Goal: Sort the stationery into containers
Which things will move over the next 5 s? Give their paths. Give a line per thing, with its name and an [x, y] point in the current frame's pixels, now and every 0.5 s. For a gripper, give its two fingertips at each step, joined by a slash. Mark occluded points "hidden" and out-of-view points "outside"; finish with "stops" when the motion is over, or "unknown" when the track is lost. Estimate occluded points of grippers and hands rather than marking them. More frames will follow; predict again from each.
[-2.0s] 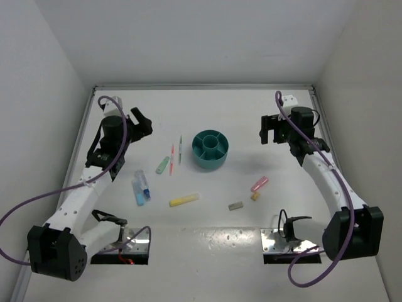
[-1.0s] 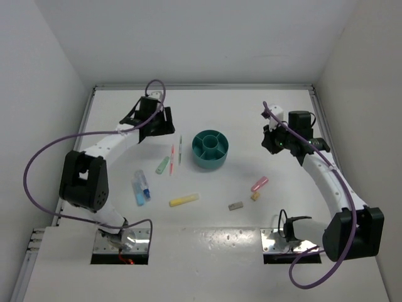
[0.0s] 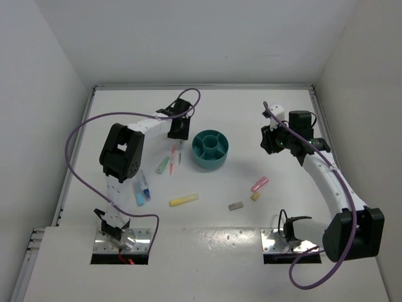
thin green pen: [180, 150] [180, 150] [180, 150] [180, 150] [180, 148] [173, 121] [190, 119] [203, 117] [207, 118] [210, 121] [214, 135]
robot's left gripper: [177, 138]/[184, 139] [178, 139]/[184, 140] [179, 140]/[182, 141] [179, 141]/[183, 141] [181, 140]/[182, 140] [171, 108]/[172, 108] [192, 107]/[193, 107] [207, 103]/[208, 104] [208, 106]/[209, 107] [212, 112]/[213, 112] [211, 115]/[215, 117]

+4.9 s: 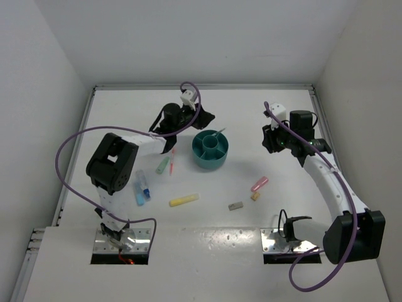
thin orange pen: [171, 160] [171, 160] [171, 160] [171, 160] [172, 158] [176, 140] [192, 111] [207, 111] [212, 116] [214, 125] [214, 131]
robot's left gripper: [211, 114]/[215, 116] [192, 107]/[192, 107] [162, 148]/[174, 146] [168, 153]/[177, 152] [172, 152]/[175, 152] [174, 146]/[175, 146] [193, 101]/[194, 101] [213, 101]/[214, 102] [215, 108]/[216, 109] [215, 117]/[216, 118] [212, 120]/[216, 123]

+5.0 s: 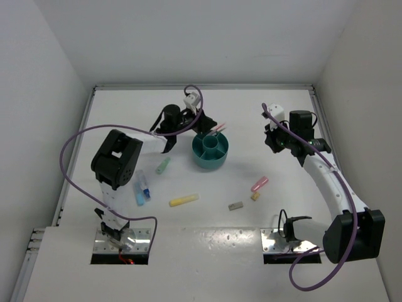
green correction tape: [163, 165] [163, 165] [163, 165] [163, 165] [164, 165] [166, 164] [173, 147] [188, 133] [196, 136] [199, 142] [198, 146]
robot's left gripper: [212, 120]/[216, 122] [183, 111]/[192, 110] [163, 149]/[166, 149] [160, 157]/[172, 159] [161, 163]/[171, 165] [166, 162]/[169, 163] [175, 140]/[177, 140] [192, 132]/[194, 133] [199, 132]/[201, 133] [199, 136]/[202, 136] [200, 130]/[200, 130]
robot's right gripper: [266, 141]/[266, 141] [254, 150]/[271, 138] [257, 149]/[257, 149] [257, 149]/[258, 148] [257, 149]/[258, 148] [257, 149]/[258, 148] [257, 149]/[258, 148] [258, 148]/[258, 148] [258, 148]/[259, 147] stops

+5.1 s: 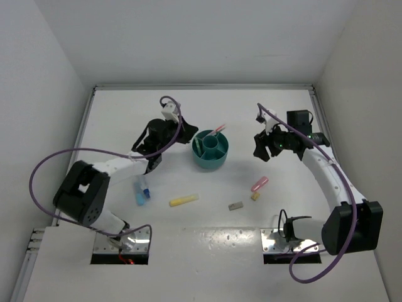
pink correction tape: [259, 184] [259, 184] [259, 185] [257, 181] [236, 148] [210, 130] [198, 132] [192, 137] [194, 137] [192, 139] [193, 141]
robot's left gripper: [197, 127]/[197, 127] [167, 138]/[180, 139] [165, 145]/[178, 146] [165, 145]/[179, 146] [167, 148]/[180, 149] [178, 142]/[187, 141] [166, 137]/[175, 134] [164, 142]/[173, 139] stops
robot's right gripper: [254, 154]/[263, 144] [264, 187]/[260, 173] [264, 190]/[258, 179] [261, 187]/[259, 182] [239, 152]/[239, 147] [208, 139]/[209, 134] [194, 134]/[197, 132] [191, 139]/[194, 137] [193, 139]/[196, 136] [191, 141]/[195, 138] [194, 143]/[197, 140]

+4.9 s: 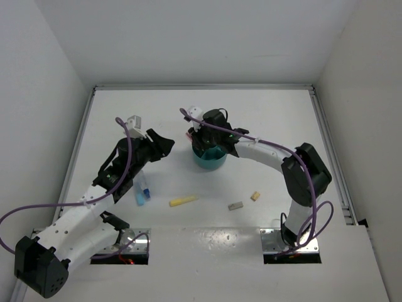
pink correction tape: [193, 140] [194, 145] [197, 149] hidden [197, 149] stops
yellow highlighter: [184, 200] [184, 200] [184, 200] [184, 200] [184, 200] [184, 200] [185, 199] [188, 200] hidden hidden [219, 130]
robot's left gripper: [164, 143]/[173, 140] [164, 143]/[173, 140] [168, 142]/[168, 142] [166, 174]/[178, 171] [124, 160]/[138, 149] [104, 166]/[118, 152] [102, 168]/[116, 153] [102, 168]/[114, 153] [103, 167]/[115, 153] [110, 165]/[122, 151] [113, 166]/[125, 152]
robot's right gripper: [194, 143]/[197, 140] [193, 146]/[197, 140] [195, 139]/[195, 138] [207, 181]/[205, 159] [192, 205]/[188, 198] [184, 207]/[179, 195] [178, 203]/[175, 196] [184, 193]/[184, 189] [198, 132]/[202, 129] [225, 119]/[230, 118] [219, 122]/[222, 121]

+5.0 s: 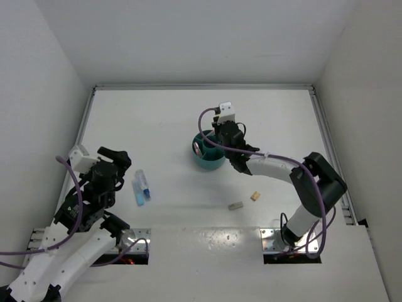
yellow highlighter: [219, 130] [220, 136] [220, 140] stops
blue highlighter: [138, 193] [138, 193] [138, 193] [138, 193] [138, 193] [139, 191] [150, 168] [203, 135] [232, 121] [230, 130] [229, 131]
clear bottle with blue cap: [143, 184] [143, 184] [143, 184] [144, 184] [146, 184] [151, 182] [155, 180] stops
robot's left gripper: [113, 165]/[125, 152] [114, 165]/[126, 151] [128, 172]/[139, 163] [137, 178]/[138, 178] [129, 195]/[137, 186] [135, 192]/[140, 187] [142, 175]/[146, 172] [203, 121]/[208, 120] [232, 118]/[236, 119] [230, 129]/[233, 131] [229, 130]/[233, 132]
robot's right gripper: [219, 122]/[222, 121] [217, 126]/[221, 125] [215, 124]/[223, 122] [214, 114]/[215, 114] [215, 121]/[215, 120] [216, 121]/[216, 121] [218, 121]/[218, 121] [250, 113]/[251, 113] [265, 112]/[265, 112] [262, 114]/[263, 114] [260, 115]/[261, 115]

